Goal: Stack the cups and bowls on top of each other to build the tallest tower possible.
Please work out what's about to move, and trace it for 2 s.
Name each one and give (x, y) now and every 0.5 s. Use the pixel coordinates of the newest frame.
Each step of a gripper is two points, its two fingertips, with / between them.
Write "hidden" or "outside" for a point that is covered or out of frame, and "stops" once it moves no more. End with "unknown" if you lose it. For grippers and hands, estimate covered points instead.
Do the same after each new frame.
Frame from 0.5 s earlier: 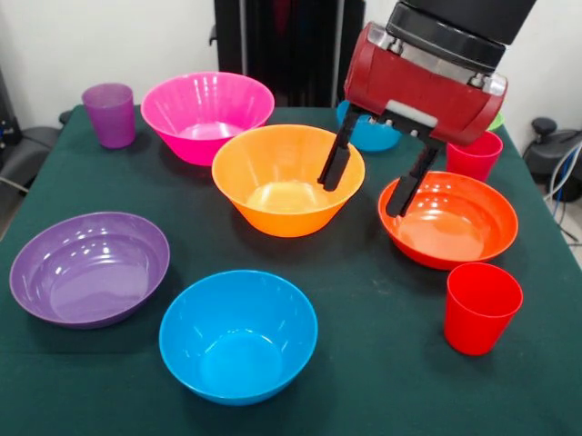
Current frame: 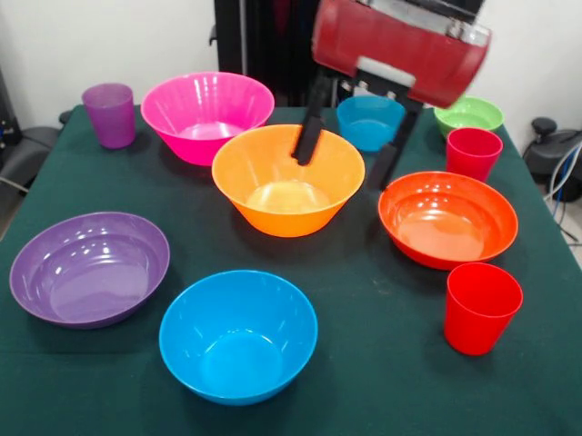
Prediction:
gripper: (372, 187)/(317, 166) (343, 173)/(288, 150) (355, 172)/(303, 149) (401, 174)/(352, 153) (415, 188)/(367, 169)

